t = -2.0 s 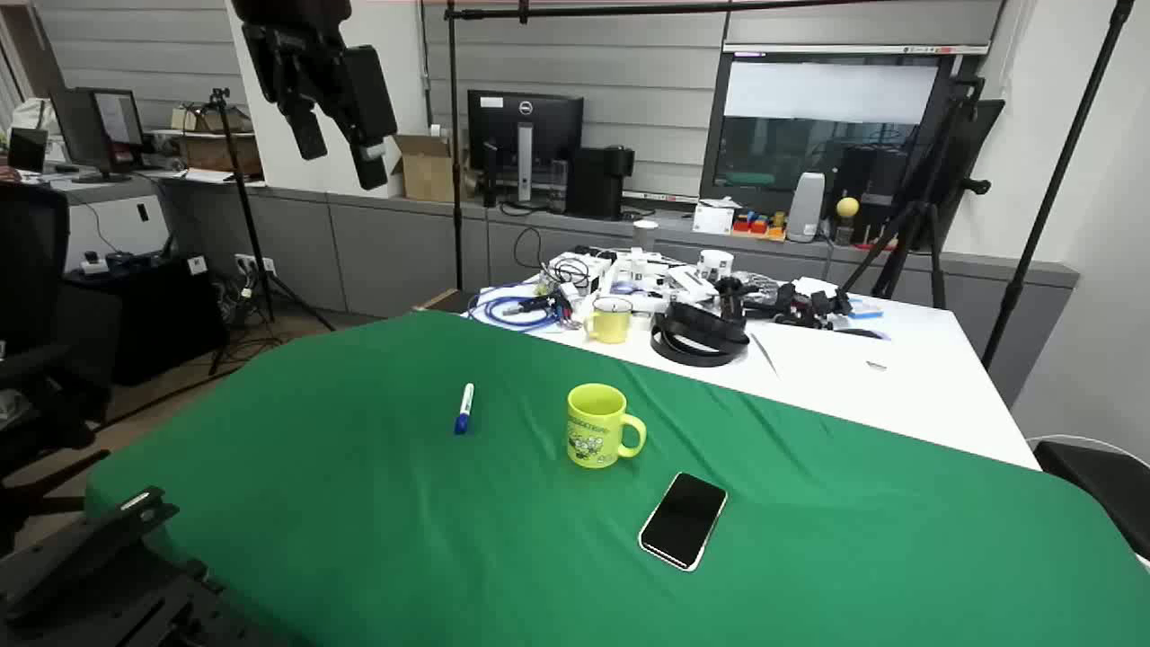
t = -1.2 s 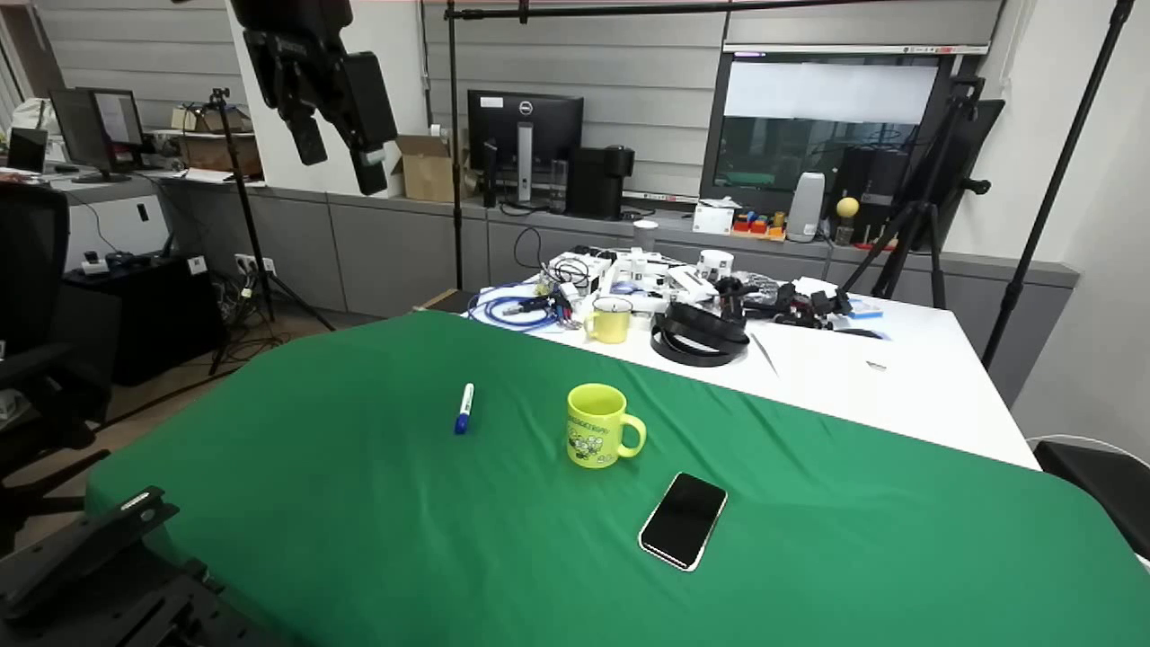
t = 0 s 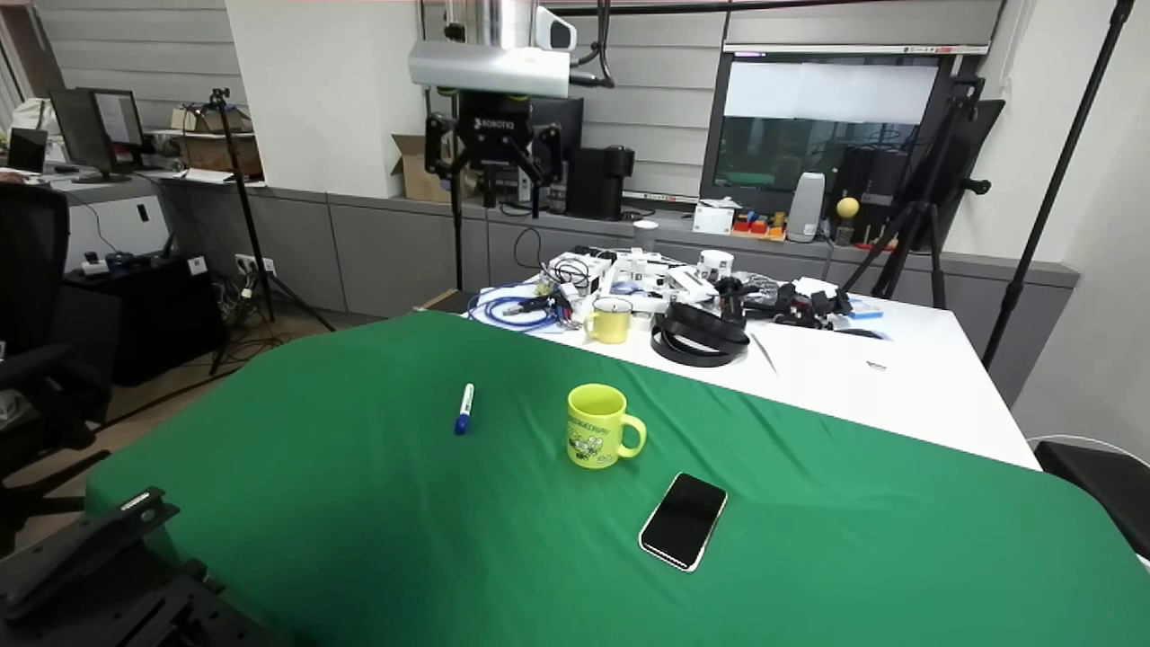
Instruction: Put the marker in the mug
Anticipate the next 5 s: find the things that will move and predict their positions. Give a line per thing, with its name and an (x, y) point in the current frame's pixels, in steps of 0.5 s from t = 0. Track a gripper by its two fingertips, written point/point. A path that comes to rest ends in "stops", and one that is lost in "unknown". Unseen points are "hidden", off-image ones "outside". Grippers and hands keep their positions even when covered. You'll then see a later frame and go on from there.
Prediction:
gripper: (534, 212)/(462, 208) (534, 214)/(464, 209) (543, 244)/(477, 244) (513, 304)/(454, 306) (512, 327)/(456, 327) (514, 345)/(458, 346) (499, 377)/(445, 378) (484, 394)/(431, 395) (481, 410)/(428, 410) (471, 419)/(444, 419) (473, 418)/(450, 418)

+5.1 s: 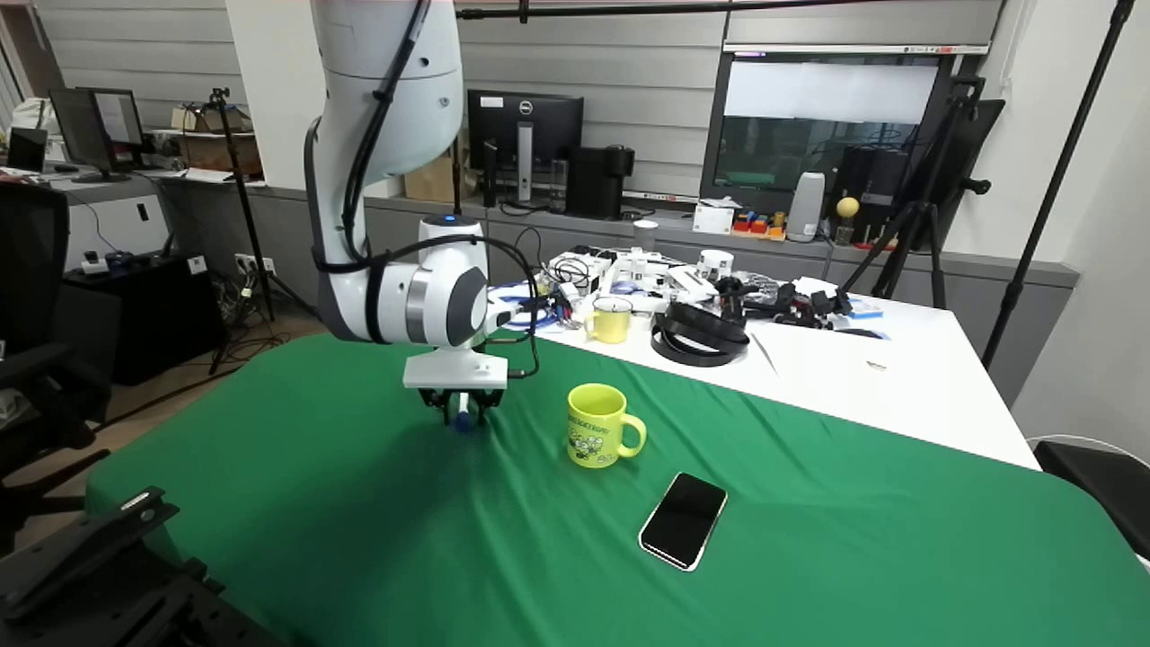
white marker with blue cap: (464, 408) (474, 406) (484, 405) (513, 372) (552, 354) (592, 341) (588, 352) (589, 368) (591, 385) (591, 393) (591, 401)
gripper: (480, 417)/(450, 418) (488, 417)/(468, 417) (491, 416)/(481, 416) (516, 391)/(506, 390) (578, 353)/(568, 348) (592, 349)/(584, 341) (578, 353)/(573, 344) (566, 351)/(566, 342) (575, 378)/(576, 369) (575, 392)/(577, 367) (582, 325)/(578, 278)

